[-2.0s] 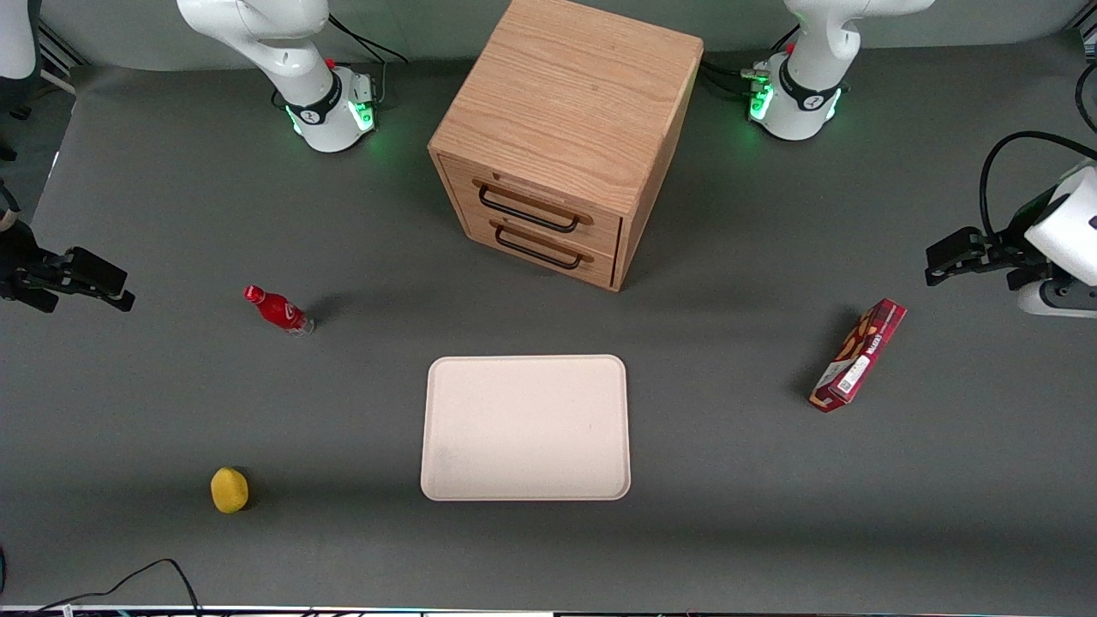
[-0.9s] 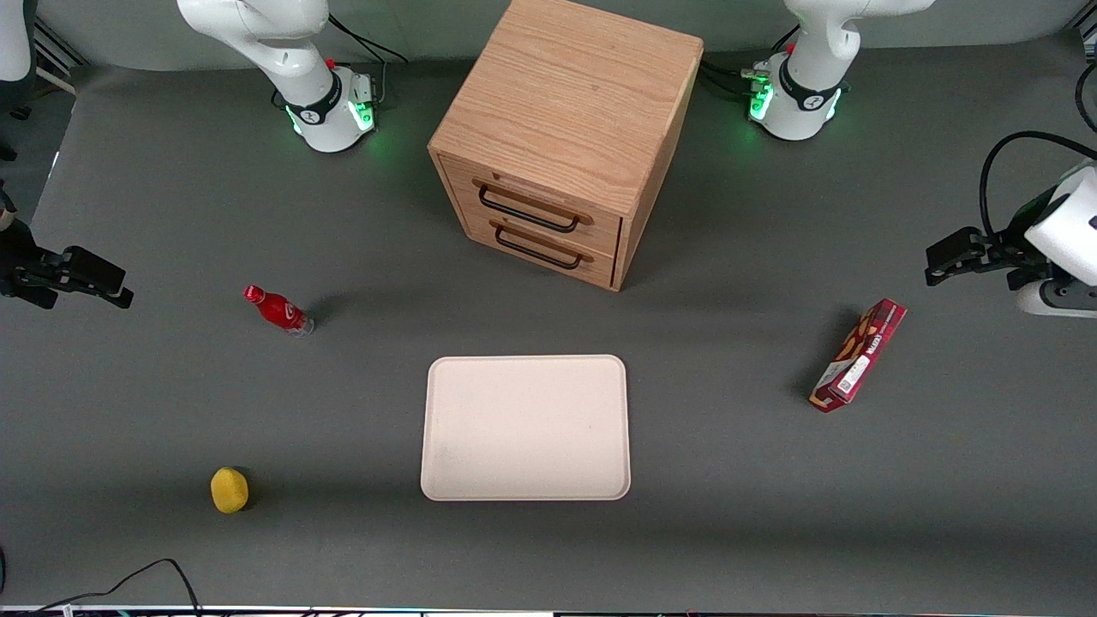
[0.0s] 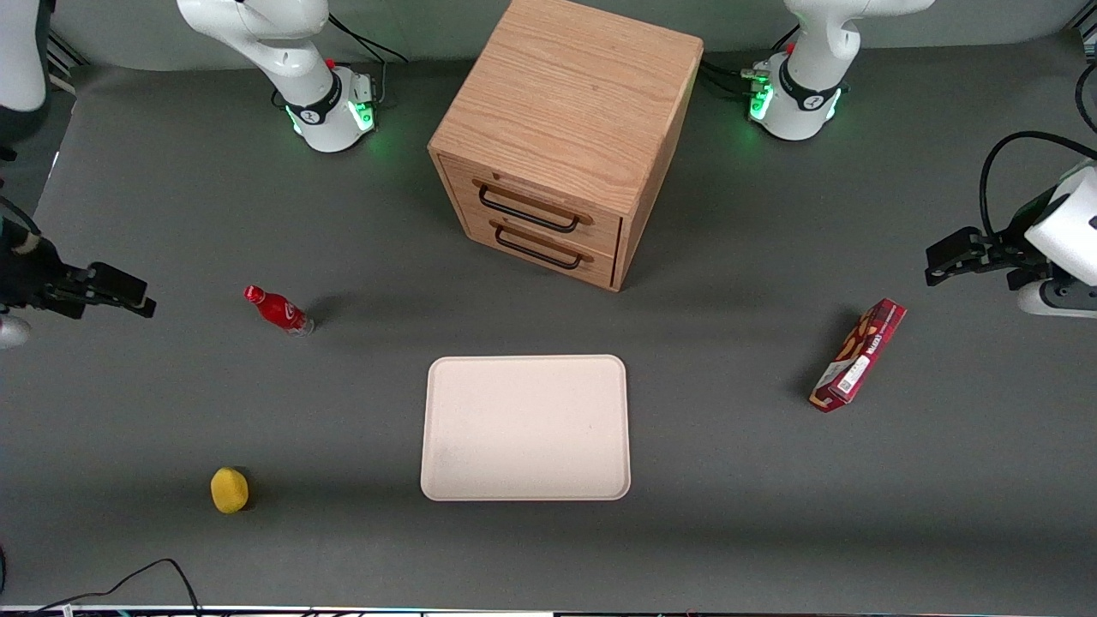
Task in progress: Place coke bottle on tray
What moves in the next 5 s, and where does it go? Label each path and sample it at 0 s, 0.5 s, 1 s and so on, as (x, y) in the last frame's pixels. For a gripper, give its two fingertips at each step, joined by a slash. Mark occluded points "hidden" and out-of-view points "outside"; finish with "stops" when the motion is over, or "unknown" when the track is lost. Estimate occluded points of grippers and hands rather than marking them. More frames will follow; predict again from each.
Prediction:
red coke bottle: (281, 312) (281, 312) (281, 312) (281, 312) (281, 312) (281, 312) (281, 312) (296, 319) (319, 353) (390, 394) (437, 428)
gripper: (87, 313)/(152, 312) (154, 338)/(211, 337) (186, 332)/(239, 331) (217, 327)/(263, 326) (222, 306)/(261, 306) (239, 306)/(272, 306) (249, 305)/(267, 305) (263, 308)/(278, 307) (279, 348)/(296, 346) (357, 392)/(375, 391) (410, 425)/(427, 426)

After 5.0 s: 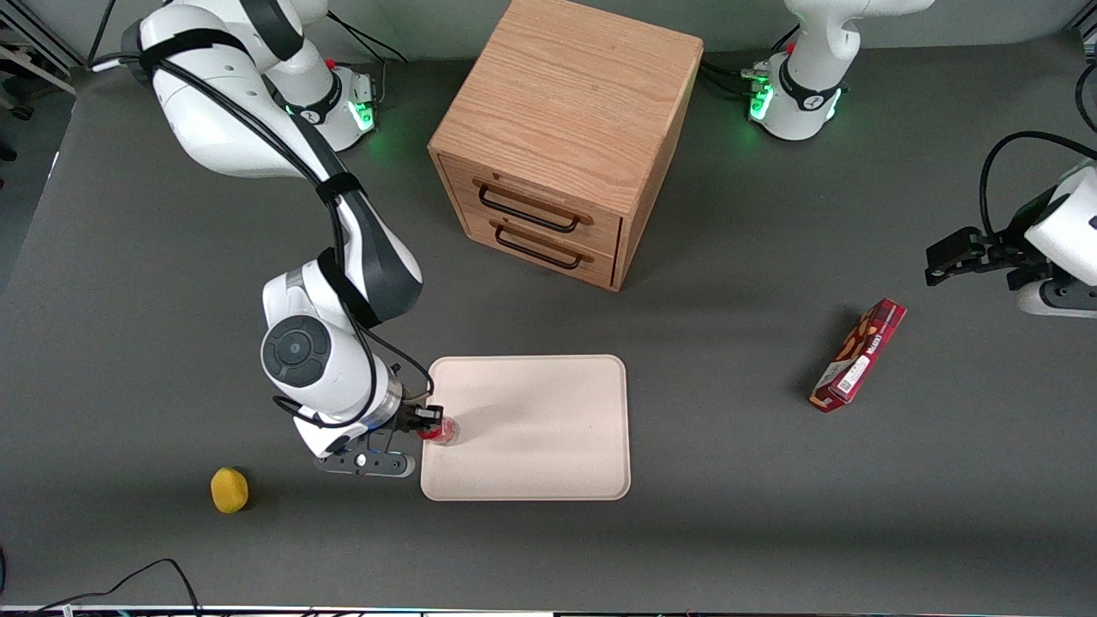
gripper: (410, 427)/(427, 428) (412, 440)/(429, 441) (414, 449)/(435, 450) (384, 448)/(438, 452) (314, 406)/(376, 412) (238, 355)/(302, 359) (202, 297)/(264, 301) (118, 292)/(180, 300) (85, 288)/(149, 293) stops

